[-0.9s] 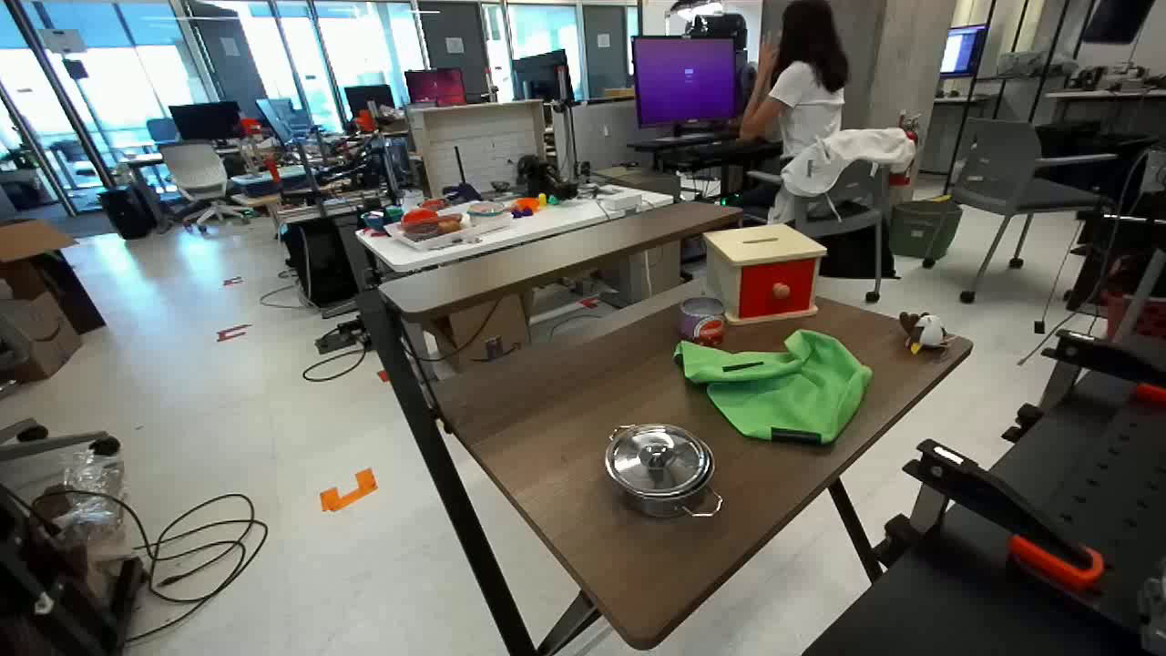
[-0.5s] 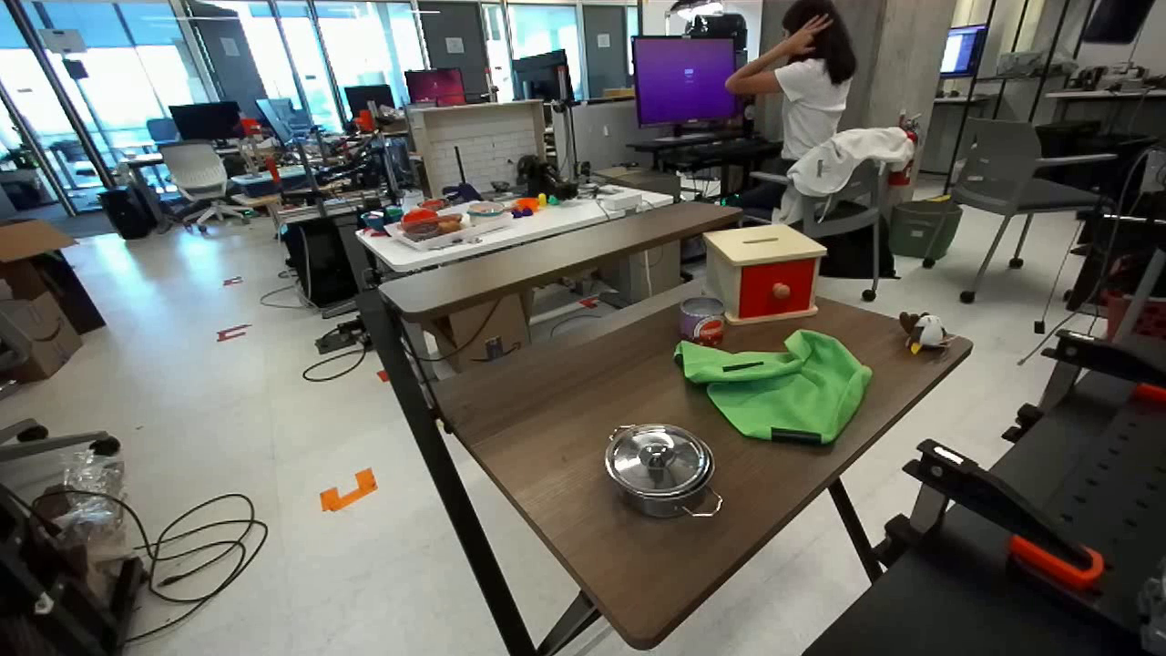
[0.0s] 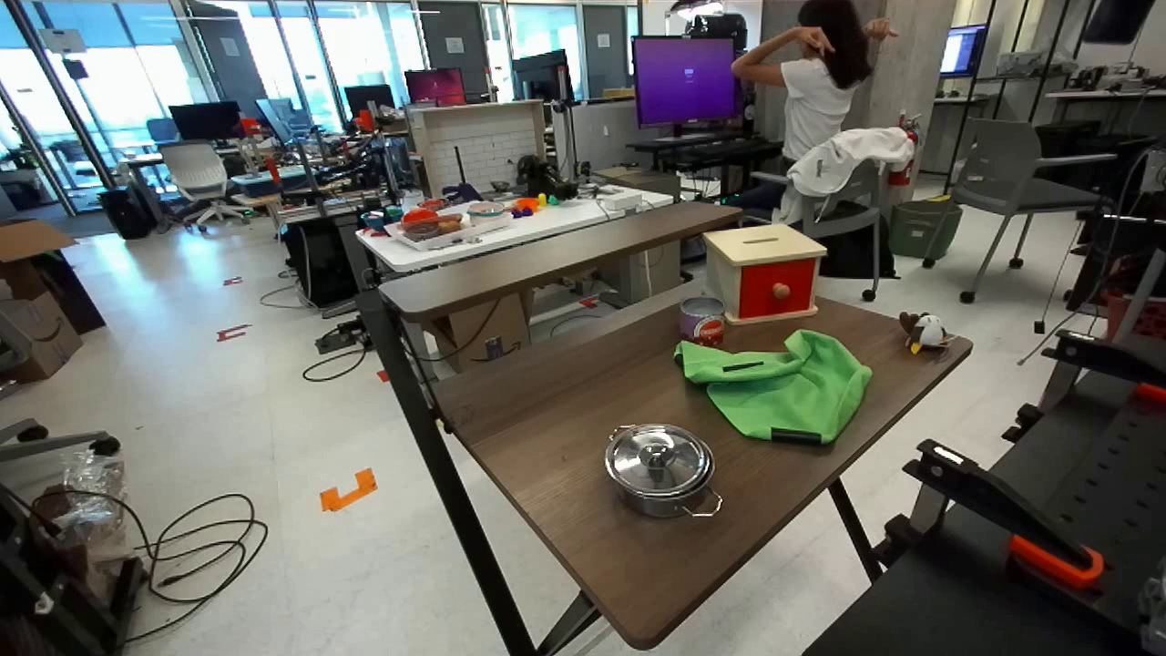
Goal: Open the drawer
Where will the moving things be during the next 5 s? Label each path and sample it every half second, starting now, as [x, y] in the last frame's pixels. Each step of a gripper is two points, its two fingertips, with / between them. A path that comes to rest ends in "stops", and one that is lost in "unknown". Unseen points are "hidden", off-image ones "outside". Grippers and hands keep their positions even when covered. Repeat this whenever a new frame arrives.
gripper: [1110, 38]/outside [987, 97]/[929, 82] [878, 178]/[802, 172] [840, 218]/[771, 213] [840, 254]/[776, 253] [836, 255]/[773, 254] [850, 270]/[787, 271] [840, 292]/[779, 294] [815, 301]/[769, 304] [790, 304]/[778, 305] [795, 305]/[786, 305]

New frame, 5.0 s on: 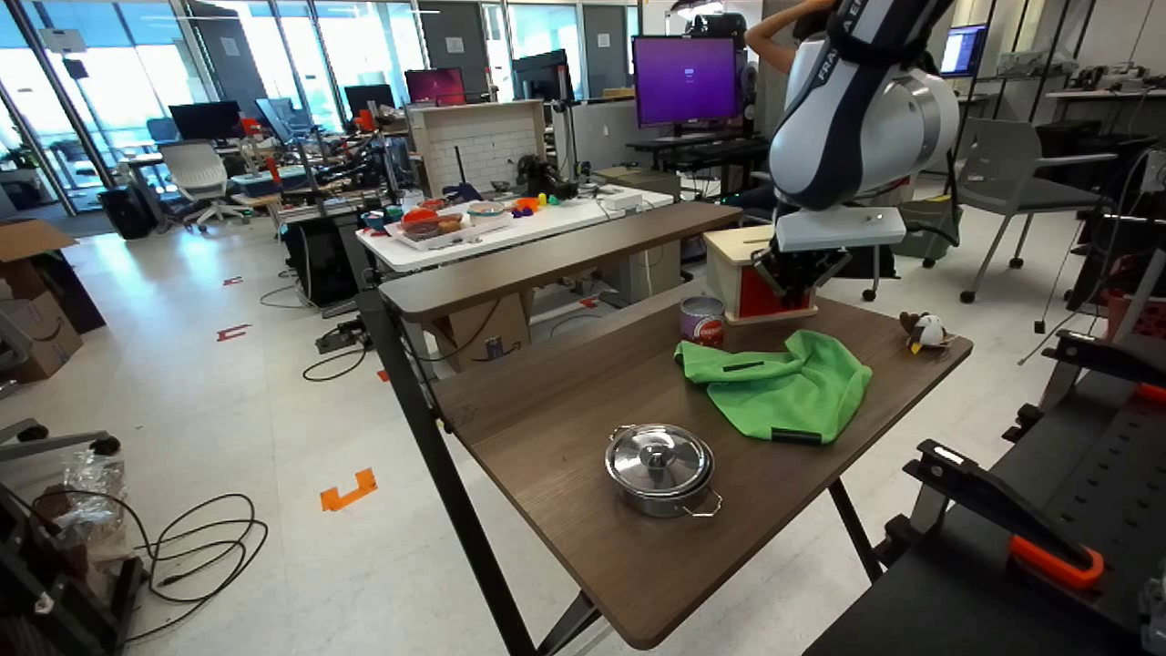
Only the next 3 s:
red drawer with wooden knob: [771, 282] [771, 282] [771, 282] [771, 283] [772, 284] [786, 297] [796, 304]
gripper: [795, 305]/[786, 305] [819, 299]/[778, 304] [815, 286]/[763, 292] [794, 293]/[773, 296] [795, 298]/[779, 300] [812, 311]/[795, 314] [823, 317]/[805, 321]

